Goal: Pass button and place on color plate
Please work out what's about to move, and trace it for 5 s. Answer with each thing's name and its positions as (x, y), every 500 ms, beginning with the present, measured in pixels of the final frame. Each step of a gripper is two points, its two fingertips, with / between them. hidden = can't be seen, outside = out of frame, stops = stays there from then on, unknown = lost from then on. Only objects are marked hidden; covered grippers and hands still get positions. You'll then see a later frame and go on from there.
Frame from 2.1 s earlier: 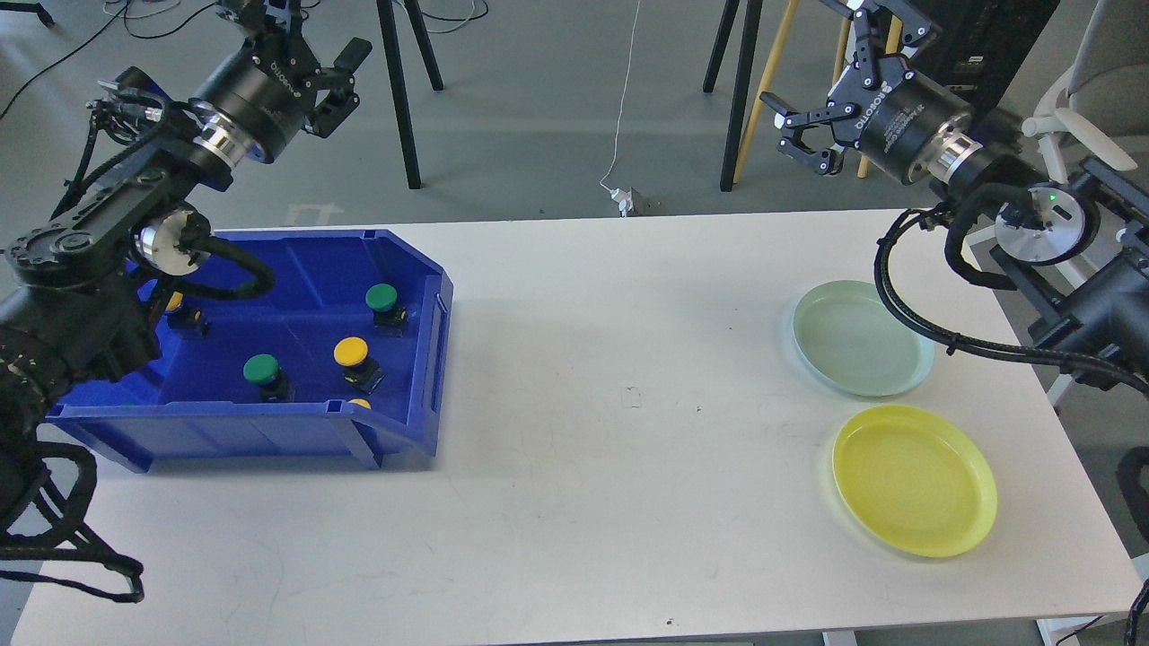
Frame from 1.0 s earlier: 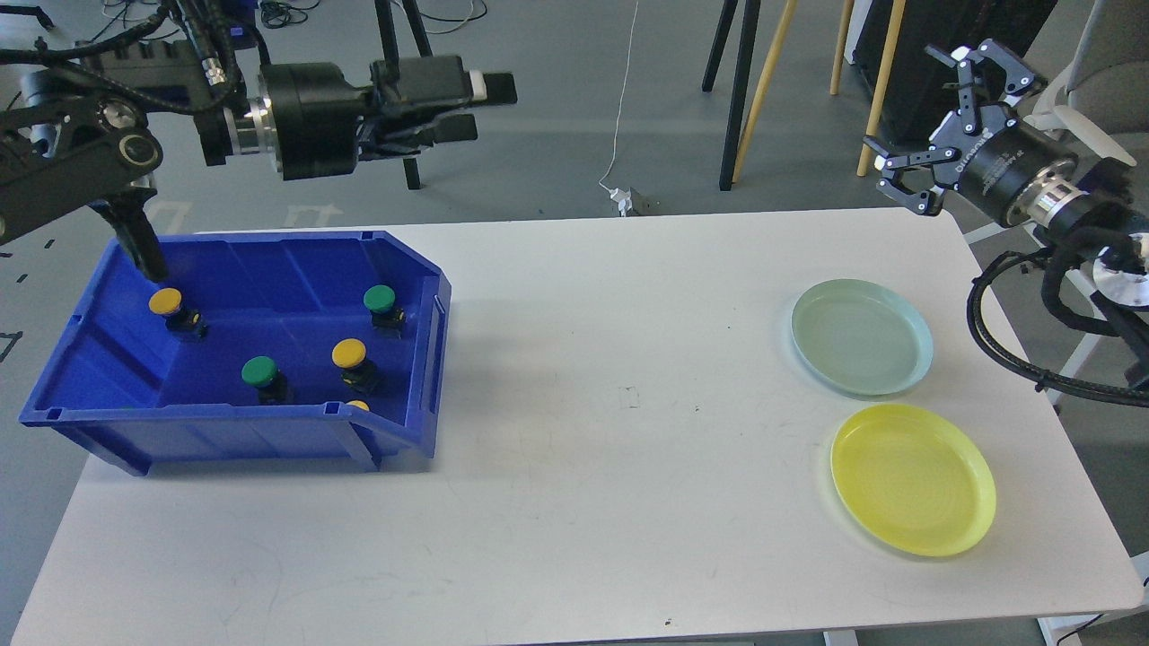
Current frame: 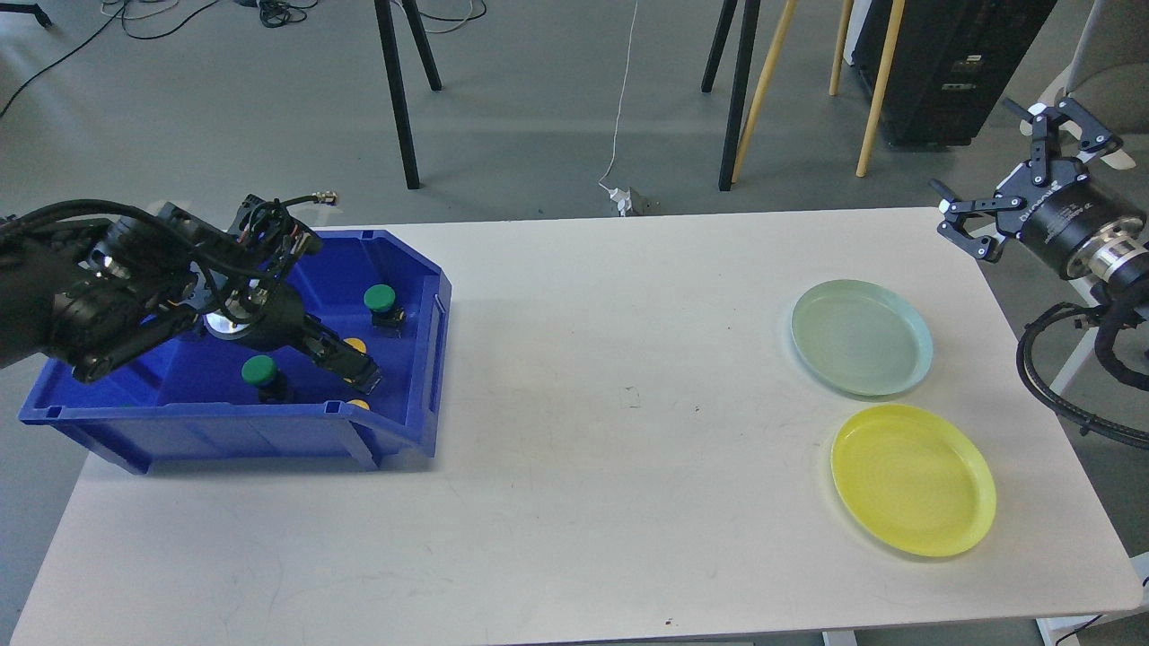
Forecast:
yellow push button: (357, 364) (358, 364) (359, 364) (426, 286) (598, 80) (624, 116) (646, 146) (641, 149) (637, 158) (778, 206) (945, 451)
robot's left gripper: (353, 362)/(303, 328) (356, 370)/(318, 345) (347, 360)/(342, 356) (353, 289)/(352, 288) (560, 63)/(559, 65) (613, 151)/(613, 154) (619, 154)/(618, 157) (616, 154)/(615, 157) (607, 132)/(600, 187) (540, 63)/(544, 129) (451, 118)/(411, 134)
robot's right gripper: (1005, 103)/(936, 176) (1003, 121)/(936, 193) (1001, 138)/(936, 208) (1003, 123)/(935, 195) (895, 135)/(847, 219) (748, 108)/(714, 196) (691, 84)/(662, 171) (633, 122)/(628, 141) (635, 139)/(635, 139) (756, 185)/(756, 185) (952, 447)/(944, 454)

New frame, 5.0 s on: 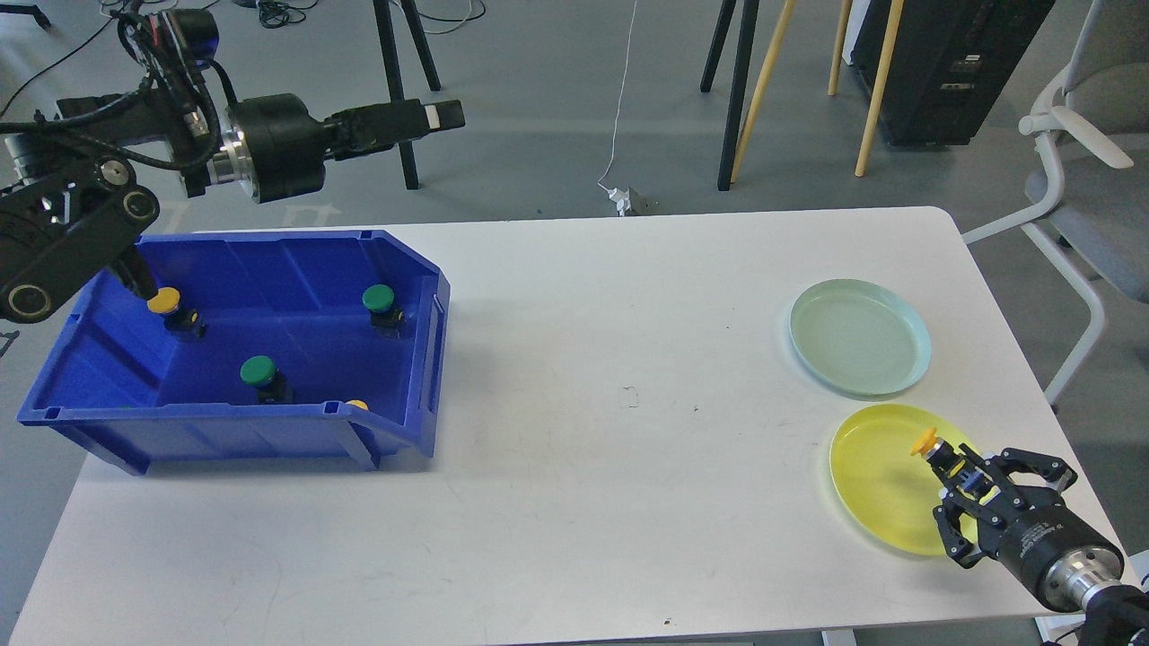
green push button: (267, 380) (267, 380) (267, 380) (267, 380) (353, 325) (472, 247) (590, 169) (617, 185) (614, 187) (612, 192) (685, 184)
robot's left gripper: (449, 130)/(406, 140) (314, 335)/(259, 304) (266, 382)/(210, 350) (274, 388)/(231, 365) (251, 380)/(246, 377) (329, 243)/(325, 242) (565, 171)/(562, 174) (597, 198)/(594, 202) (593, 198)/(591, 203) (595, 189)/(574, 224) (584, 174)/(566, 220)
robot's right gripper: (956, 452)/(942, 463) (985, 402)/(917, 453) (977, 188)/(901, 253) (979, 210)/(904, 273) (978, 216)/(904, 279) (979, 218)/(909, 283) (815, 189)/(788, 271) (669, 154)/(654, 239) (622, 172)/(616, 213) (622, 188)/(622, 189) (722, 168)/(722, 168)

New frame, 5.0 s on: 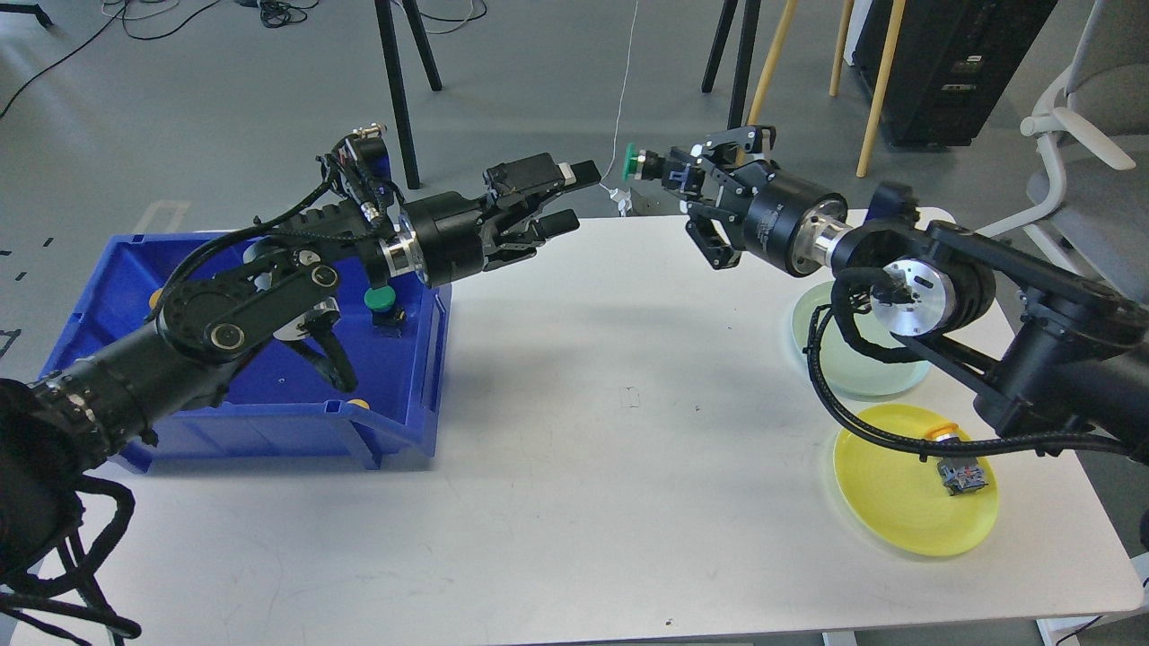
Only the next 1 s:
green push button: (664, 170) (922, 330) (894, 334)
robot's left gripper: (587, 180)/(568, 225) (584, 156)/(569, 205) (584, 160)/(569, 210)
robot's right gripper: (690, 167)/(690, 167) (938, 333)/(931, 339) (932, 310)/(887, 366)

